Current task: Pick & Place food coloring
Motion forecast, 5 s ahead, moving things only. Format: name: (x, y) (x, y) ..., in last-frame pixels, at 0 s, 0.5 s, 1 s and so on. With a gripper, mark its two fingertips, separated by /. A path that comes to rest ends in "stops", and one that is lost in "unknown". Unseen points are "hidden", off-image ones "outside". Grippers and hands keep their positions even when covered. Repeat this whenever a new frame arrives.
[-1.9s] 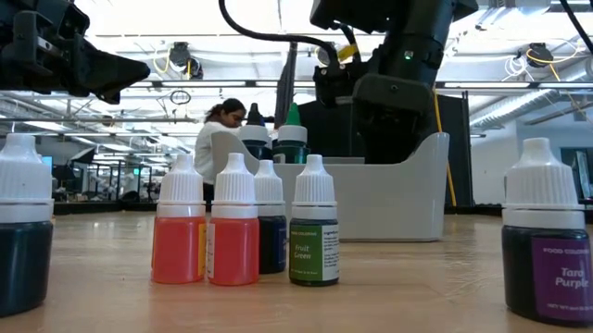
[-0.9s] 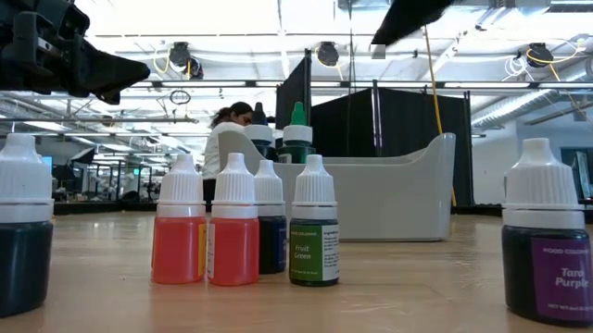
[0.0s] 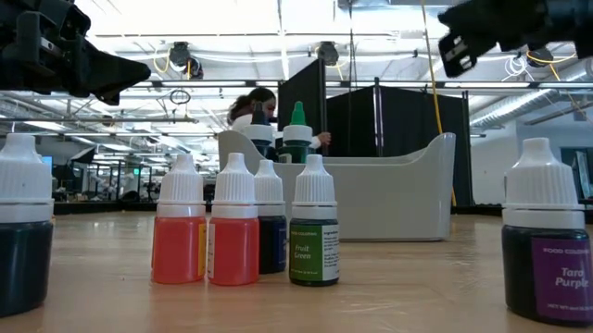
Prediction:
robot's left gripper: (152, 73)/(148, 70) (154, 77)/(151, 75) (144, 73)/(138, 70) (131, 50)/(121, 44) (114, 106)/(92, 105) (116, 109)/(31, 101) (81, 190)/outside (67, 192)/outside (81, 194)/outside (86, 199)/(5, 208) (75, 200)/(20, 205)
robot's right gripper: (441, 22)/(441, 22) (468, 41)/(468, 41) (453, 83)/(453, 83) (454, 84)/(454, 84) (455, 87)/(455, 87) (455, 89)/(455, 89) stops

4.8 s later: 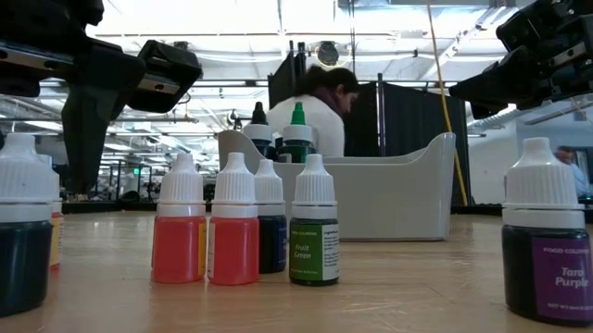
orange bottle with yellow label: (38, 220) (51, 219) (100, 81) (231, 23) (304, 55) (377, 87) (379, 159) hidden hidden hidden (384, 132)
robot's left gripper: (86, 199)/(5, 207) (64, 200)/(33, 203) (109, 69)/(87, 67) (229, 13)/(222, 8) (301, 6)/(297, 2) (374, 75)/(373, 74) (378, 148)/(377, 150) (381, 178)/(379, 181) (381, 180)/(379, 182) (373, 139)/(371, 139) (375, 121)/(377, 119)

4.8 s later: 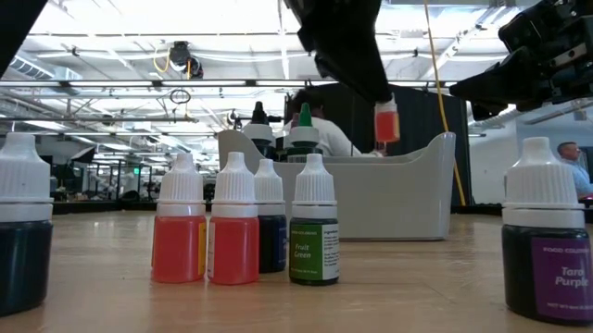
orange bottle with yellow label: (386, 119) (380, 152) hidden hidden hidden hidden hidden hidden hidden hidden hidden
robot's left gripper: (383, 105)/(384, 102) (377, 141)/(380, 139) (376, 178)/(378, 178) (386, 178)/(388, 178) (392, 132)/(395, 127) (318, 9)/outside outside (160, 23)/(158, 22) (151, 42)/(150, 42) (155, 38)/(154, 38) (152, 36)/(152, 36)
robot's right gripper: (455, 91)/(455, 91) (454, 90)/(454, 90) (454, 90)/(454, 90) (454, 90)/(454, 90) (454, 90)/(454, 90) (455, 96)/(455, 96) (456, 96)/(456, 96) (455, 93)/(455, 93) (453, 95)/(453, 95) (447, 93)/(447, 93) (447, 66)/(447, 66)

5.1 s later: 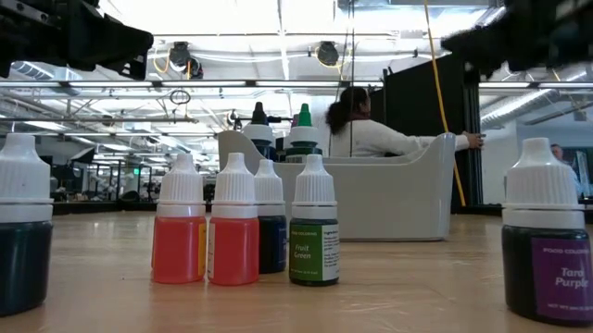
robot's left gripper: (152, 38)/(152, 38) (154, 43)/(148, 40) (162, 62)/(157, 59) (162, 63)/(158, 60) (161, 68)/(157, 65) stops
robot's right gripper: (445, 42)/(445, 42) (426, 30)/(426, 30) (552, 0)/(551, 1) outside/(586, 8) outside outside outside outside outside outside outside

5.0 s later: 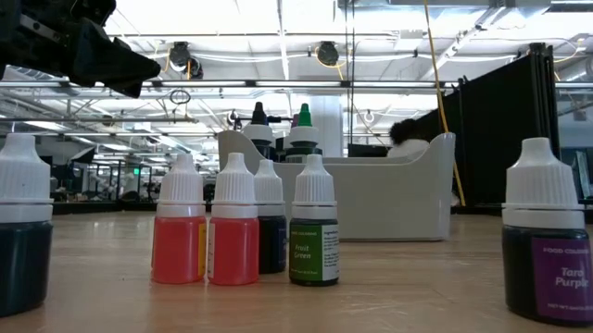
dark bottle with white cap: hidden (486, 22) (417, 54) (378, 107) (355, 140) hidden hidden hidden hidden hidden hidden
robot's right gripper: outside (499, 12)/(493, 17) (421, 49)/(417, 53) (374, 108)/(372, 110) (352, 161)/(351, 162) (344, 173)/(344, 174) (348, 198)/(348, 197) (345, 198)/(345, 197) (339, 195)/(340, 195) (336, 161)/(337, 164) (371, 11)/(366, 21)

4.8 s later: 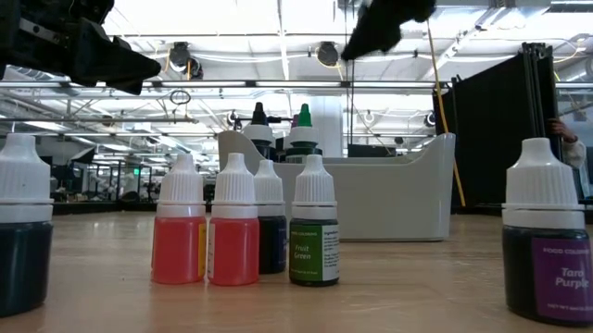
robot's left gripper: (161, 67)/(157, 65) (162, 65)/(157, 63) (162, 64)/(158, 61) (162, 64)/(157, 62) (159, 79)/(154, 77) (163, 59)/(159, 56) (158, 92)/(153, 89) (151, 27)/(142, 20) (110, 31)/(93, 20) (64, 96)/outside (80, 169)/outside
robot's right gripper: (350, 51)/(345, 63) (403, 28)/(402, 29) (421, 47)/(421, 47) (437, 53)/(437, 53) (427, 67)/(427, 67) (435, 59)/(435, 59) (454, 8)/(454, 8) (453, 18)/(453, 18) (453, 27)/(453, 27) (454, 38)/(454, 38) (454, 40)/(454, 40)

